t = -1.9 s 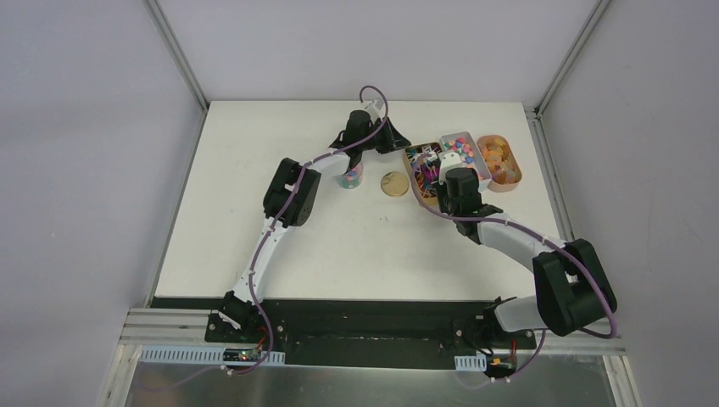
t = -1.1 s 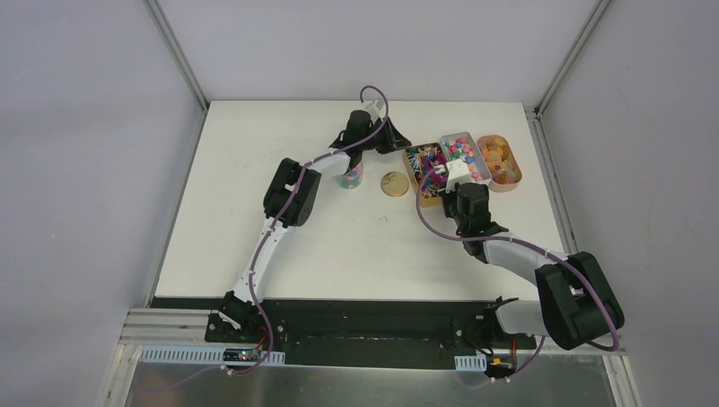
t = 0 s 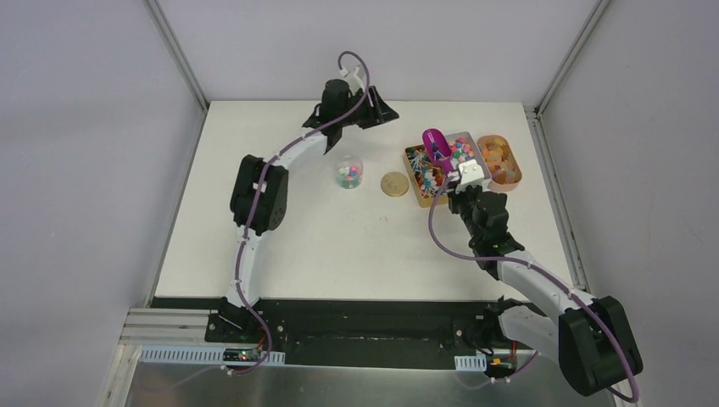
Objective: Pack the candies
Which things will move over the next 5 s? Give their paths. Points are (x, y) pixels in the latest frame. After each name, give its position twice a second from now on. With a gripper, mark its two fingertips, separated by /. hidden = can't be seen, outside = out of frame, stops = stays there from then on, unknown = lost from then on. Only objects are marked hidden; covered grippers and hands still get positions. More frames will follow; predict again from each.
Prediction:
magenta plastic scoop: (443, 157) (425, 152) (399, 160) (380, 167) (372, 173) (370, 175) hidden (392, 153) (413, 162) (433, 176) (434, 182)
robot's left gripper: (389, 116)/(397, 113) (324, 101)/(349, 95) (283, 151)/(314, 149) (233, 160)/(269, 154) (228, 161)/(265, 154) (227, 161)/(264, 154) (226, 161)/(263, 154) (234, 161)/(270, 155) (271, 154)/(298, 151) (325, 129)/(344, 128) (374, 118)/(387, 117)
robot's right gripper: (447, 181)/(455, 179) (432, 175)/(439, 171) (409, 178)/(415, 172) (396, 184)/(401, 178) (388, 184)/(392, 178) (387, 184)/(391, 177) (386, 184)/(389, 177) (395, 176)/(399, 169) (425, 168)/(430, 162) (453, 182)/(460, 178) (449, 191)/(456, 187)

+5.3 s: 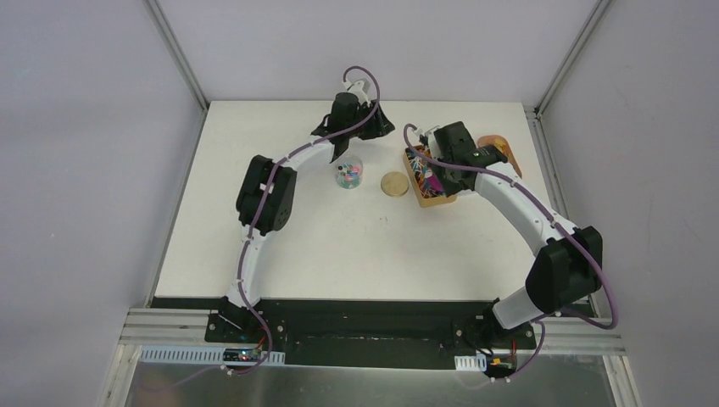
magenta plastic scoop: (435, 182) (435, 184) (433, 184) (430, 182) (427, 179) (426, 178) (427, 178) (428, 178) (429, 177) (433, 171) (439, 164)
robot's left gripper: (386, 127)/(395, 126) (396, 136)/(402, 135) (405, 144)/(409, 143) stops

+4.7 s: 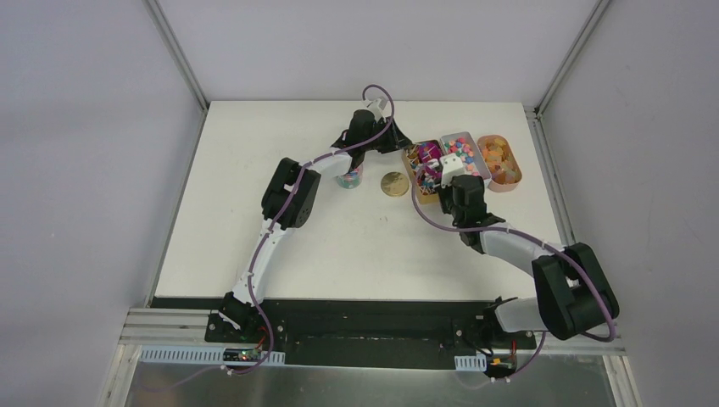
magenta plastic scoop: (436, 168) (442, 161) (443, 155) (428, 147) (394, 154) (371, 161) (365, 167) stops
robot's left gripper: (407, 143)/(412, 142) (406, 143)/(413, 141) (386, 112)/(400, 110) (332, 100)/(358, 99) (267, 135)/(302, 139) (247, 152)/(284, 155) (243, 152)/(280, 154) (242, 152)/(279, 154) (236, 153)/(274, 154) stops
robot's right gripper: (443, 191)/(449, 189) (446, 189)/(453, 186) (448, 183)/(455, 181) (435, 176)/(442, 173) (406, 177)/(412, 172) (390, 182)/(395, 176) (386, 187)/(390, 181) stops

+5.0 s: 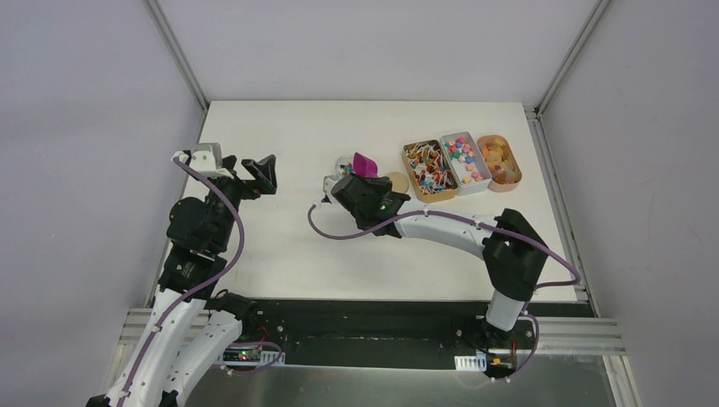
magenta plastic scoop: (365, 171) (368, 164) hidden hidden (439, 178) (445, 180) (448, 180) (443, 183) (439, 185) (436, 184) (431, 180)
robot's left gripper: (234, 153)/(273, 154) (231, 157)/(269, 154) (267, 149)/(300, 150) (321, 138)/(341, 138) (360, 122)/(373, 121) (377, 125)/(385, 124) (395, 139)/(401, 138) (398, 144)/(403, 142) stops
robot's right gripper: (384, 185)/(385, 178) (389, 182)/(391, 175) (425, 172)/(430, 167) (445, 181)/(451, 177) (443, 186)/(450, 182) (450, 190)/(457, 187) (453, 190)/(459, 186) (448, 191)/(454, 187) (442, 192)/(449, 188) stops

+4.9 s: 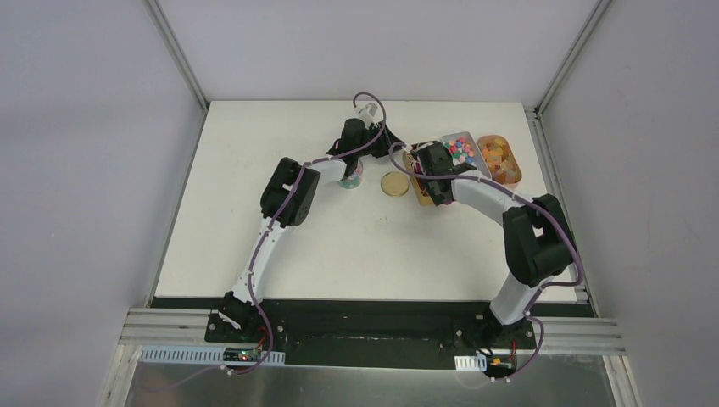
magenta plastic scoop: (431, 180) (429, 178) (430, 176) (434, 170) (438, 162) (425, 150) (402, 142) (380, 150) (367, 162) hidden hidden
robot's left gripper: (402, 146)/(407, 145) (402, 146)/(407, 145) (404, 148)/(409, 147) (406, 145)/(413, 144) (397, 134)/(407, 133) (349, 110)/(370, 105) (297, 113)/(325, 111) (252, 151)/(286, 151) (231, 159)/(267, 156) (221, 161)/(258, 156) (220, 161)/(257, 156)
robot's right gripper: (442, 197)/(448, 194) (441, 197)/(448, 195) (444, 199)/(450, 197) (453, 200)/(460, 197) (455, 194)/(462, 191) (444, 185)/(451, 182) (423, 173)/(429, 168) (407, 174)/(412, 168) (395, 176)/(399, 170) stops

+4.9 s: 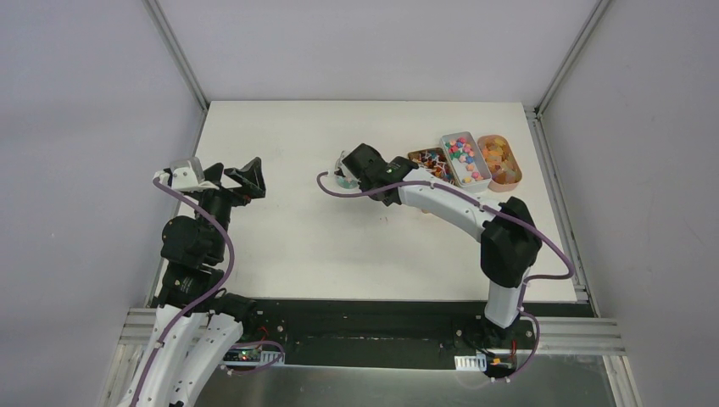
magenta plastic scoop: hidden (371, 163) (371, 161) (370, 162) (367, 163) (355, 168) (328, 192) (308, 230) (307, 246) stops
robot's left gripper: (221, 161)/(258, 157) (218, 161)/(255, 156) (218, 161)/(255, 156) (217, 161)/(255, 156) (217, 161)/(255, 156) (215, 162)/(252, 157) (205, 166)/(243, 159) stops
robot's right gripper: (398, 179)/(400, 172) (399, 179)/(401, 172) (400, 175)/(401, 169) (399, 176)/(400, 169) (398, 176)/(399, 169) (391, 183)/(394, 177) (354, 209)/(358, 202) (330, 246)/(332, 239) (331, 260)/(333, 252) (331, 264)/(336, 246) (342, 205)/(364, 189)

